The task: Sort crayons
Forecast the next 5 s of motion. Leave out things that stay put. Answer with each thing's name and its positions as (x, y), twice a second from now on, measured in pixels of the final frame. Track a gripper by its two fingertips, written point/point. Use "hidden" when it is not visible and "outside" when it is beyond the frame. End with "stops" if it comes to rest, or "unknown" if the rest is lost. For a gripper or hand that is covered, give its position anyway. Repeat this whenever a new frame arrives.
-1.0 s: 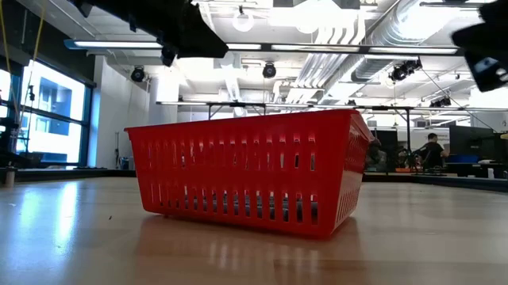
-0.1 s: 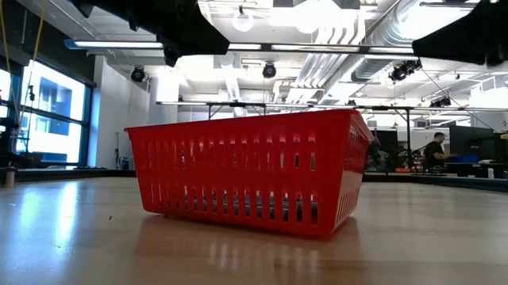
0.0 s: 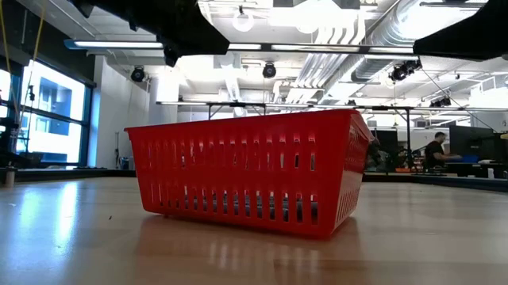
robot's left gripper: (227, 51)/(229, 46) (227, 51)/(229, 46) (227, 50)/(229, 45) (227, 49)/(228, 43) (227, 49)/(228, 43) (227, 49)/(228, 43) (226, 49)/(228, 43) (226, 49)/(228, 43) (222, 53)/(224, 48) (183, 78)/(183, 73) (144, 87)/(142, 84)
robot's right gripper: (414, 46)/(413, 49) (461, 33)/(442, 40) (487, 64)/(462, 70) (482, 129)/(461, 127) (438, 91)/(426, 94) (395, 94)/(393, 97) (384, 100)/(388, 103) (393, 108)/(399, 109) stops

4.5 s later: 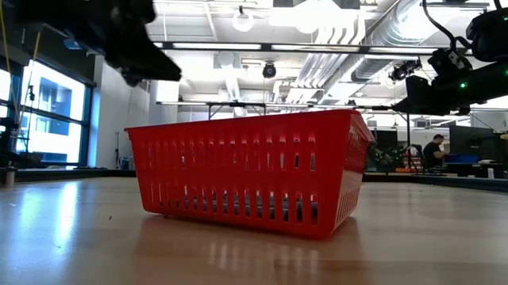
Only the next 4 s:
robot's left gripper: (183, 78)/(183, 73) (144, 87)/(142, 84) (133, 90)/(131, 87) (127, 88)/(124, 86) (130, 58)/(127, 54) (138, 70)/(137, 68) (132, 88)/(135, 87) stops

